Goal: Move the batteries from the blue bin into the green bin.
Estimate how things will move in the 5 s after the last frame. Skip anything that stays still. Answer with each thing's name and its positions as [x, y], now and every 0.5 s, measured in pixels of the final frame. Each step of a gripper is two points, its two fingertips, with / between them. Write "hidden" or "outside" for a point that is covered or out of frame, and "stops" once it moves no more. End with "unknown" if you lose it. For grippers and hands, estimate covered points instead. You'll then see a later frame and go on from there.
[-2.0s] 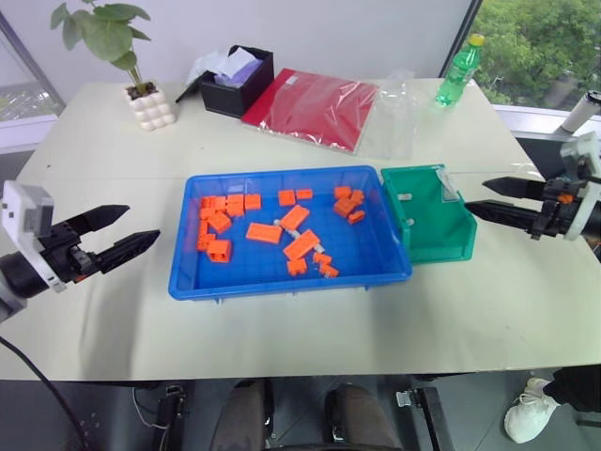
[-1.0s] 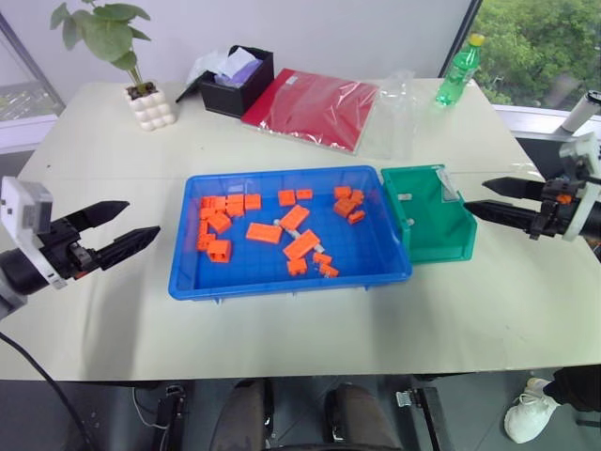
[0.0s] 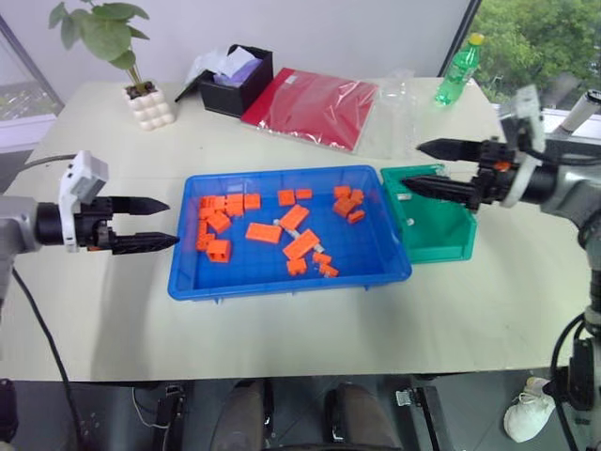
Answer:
long orange brick: [264, 233] [262, 232] [262, 232] [261, 232] [258, 234] [257, 235] [257, 235] [257, 235] [255, 233] [249, 228] [229, 252]
long orange brick: [294, 218] [292, 217] [292, 217] hidden hidden [287, 218] hidden hidden hidden hidden [284, 209]
left gripper: [170, 208]/[180, 240] [195, 188]/[207, 221] [199, 197]/[212, 232] [202, 201]/[217, 236] [207, 194]/[222, 230] [203, 194]/[220, 230] [203, 194]/[220, 230] [202, 193]/[219, 229] [201, 192]/[218, 228] [199, 191]/[216, 228] [193, 191]/[211, 228]
right gripper: [416, 148]/[400, 181] [311, 181]/[296, 219] [264, 201]/[249, 242] [262, 212]/[246, 250] [262, 224]/[252, 245] [249, 199]/[241, 220] [249, 210]/[241, 231] [259, 223]/[251, 247] [257, 222]/[248, 249] [253, 218]/[245, 238] [236, 240]/[227, 263]

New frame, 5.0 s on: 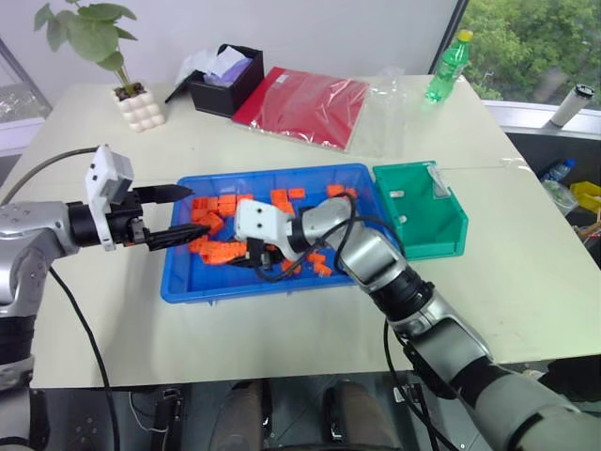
grey battery: hidden hidden [273, 235] [272, 233] [269, 232] [265, 229] [264, 226] [264, 226] [263, 226] [261, 224] [268, 210]
grey battery: hidden hidden [309, 247] hidden hidden hidden [313, 235] [313, 235] hidden hidden hidden
long orange brick: [229, 252] [238, 260] [240, 260] [239, 261] [239, 259] [239, 256] stops
long orange brick: [284, 209] [284, 213] [284, 214] hidden hidden hidden hidden [305, 201] stops
left gripper: [193, 191]/[211, 228] [193, 191]/[211, 228] [199, 191]/[216, 227] [205, 189]/[223, 224] [207, 188]/[226, 222] stops
right gripper: [236, 240]/[227, 263] [239, 244]/[226, 280] [254, 190]/[231, 232] [269, 204]/[246, 249] [262, 213]/[247, 258] [254, 199]/[248, 240] [246, 182]/[247, 220] [244, 192]/[245, 228] [251, 205]/[247, 231] [262, 218]/[253, 229] [269, 206]/[259, 219]

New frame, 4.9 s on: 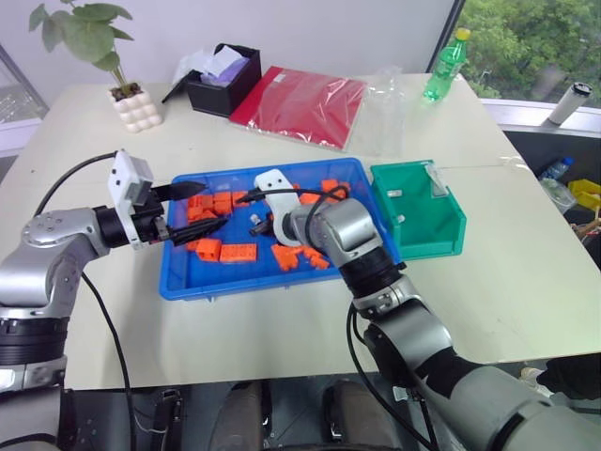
grey battery: [259, 224] [301, 155] [409, 169] [422, 182] [424, 210] hidden hidden hidden hidden hidden hidden
left gripper: [207, 185]/[228, 220] [207, 182]/[226, 216] [222, 178]/[239, 212] [224, 178]/[240, 212] [213, 180]/[232, 212] [198, 193]/[217, 226] [189, 206]/[208, 240] [188, 207]/[207, 242] [189, 206]/[208, 241] [191, 207]/[211, 241] [193, 207]/[214, 240]
right gripper: [260, 219]/[249, 231] [302, 153]/[299, 168] [408, 168]/[402, 181] [420, 181]/[416, 193] [414, 158]/[406, 176] [384, 167]/[360, 191] [350, 180]/[322, 212] [320, 193]/[298, 228] [301, 202]/[285, 238] [289, 205]/[273, 238] [298, 210]/[282, 242]

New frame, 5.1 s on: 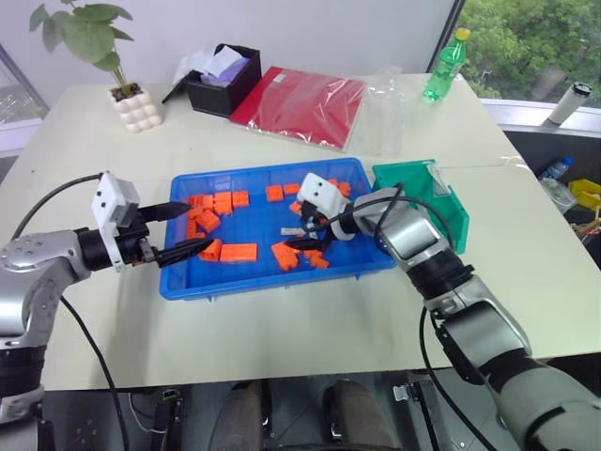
grey battery: [293, 231] [294, 231] [295, 230] [295, 229] [298, 218] [315, 176] [401, 154] [421, 176] [415, 209] hidden [417, 209]
left gripper: [193, 207]/[215, 240] [193, 206]/[215, 239] [193, 205]/[216, 238] [193, 205]/[216, 238] [193, 204]/[216, 237] [195, 198]/[218, 232] [203, 190]/[226, 222] [204, 185]/[226, 217] [204, 186]/[226, 218] [207, 184]/[229, 216] [213, 191]/[236, 224]
right gripper: [300, 210]/[285, 243] [296, 213]/[284, 237] [295, 216]/[288, 230] [297, 222]/[291, 233] [301, 212]/[296, 223] [318, 169]/[312, 181] [400, 149]/[397, 162] [421, 162]/[415, 176] [424, 170]/[408, 195] [362, 167]/[334, 199] [342, 192]/[321, 223]

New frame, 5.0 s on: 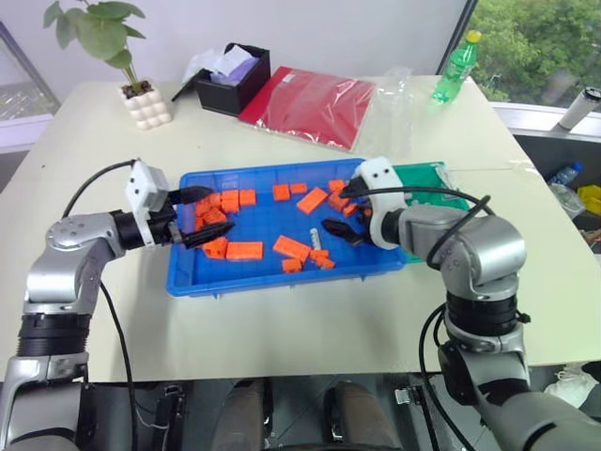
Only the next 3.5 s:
grey battery: [316, 239] [316, 239] [316, 239] [320, 237] [366, 183] [411, 187] [414, 213] [413, 219]
left gripper: [213, 191]/[236, 224] [223, 192]/[243, 226] [232, 192]/[251, 228] [236, 191]/[254, 228] [227, 193]/[246, 227] [227, 189]/[246, 224] [227, 188]/[246, 223] [169, 145]/[203, 176]
right gripper: [342, 192]/[321, 223] [329, 201]/[316, 229] [316, 211]/[312, 236] [319, 226]/[316, 243] [363, 179]/[360, 193] [408, 185]/[403, 199] [414, 180]/[405, 200] [432, 141]/[416, 152]

